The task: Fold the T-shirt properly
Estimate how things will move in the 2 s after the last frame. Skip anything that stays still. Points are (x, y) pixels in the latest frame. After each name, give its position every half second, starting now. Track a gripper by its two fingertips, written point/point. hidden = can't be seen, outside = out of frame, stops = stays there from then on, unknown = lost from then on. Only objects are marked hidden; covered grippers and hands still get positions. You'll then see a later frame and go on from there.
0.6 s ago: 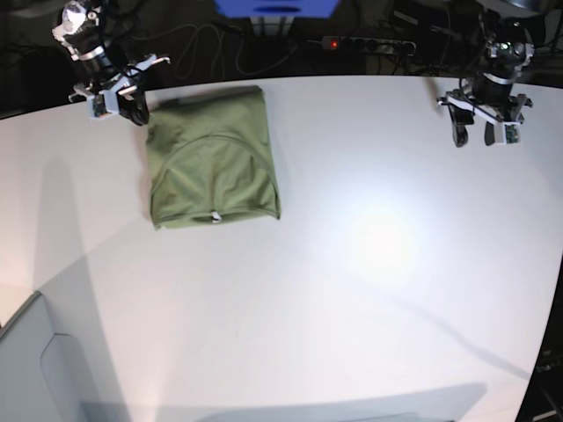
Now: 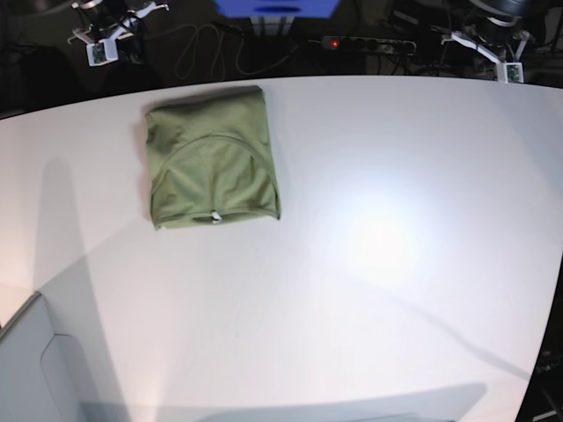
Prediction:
robot's left gripper: (491, 72)/(491, 72) (472, 35)/(472, 35) (426, 35)/(426, 35) (408, 30)/(408, 30) (394, 27)/(394, 27)
robot's right gripper: (132, 65)/(131, 65) (144, 25)/(143, 25) (180, 25)/(179, 25) (172, 15)/(171, 15) (155, 19)/(154, 19)

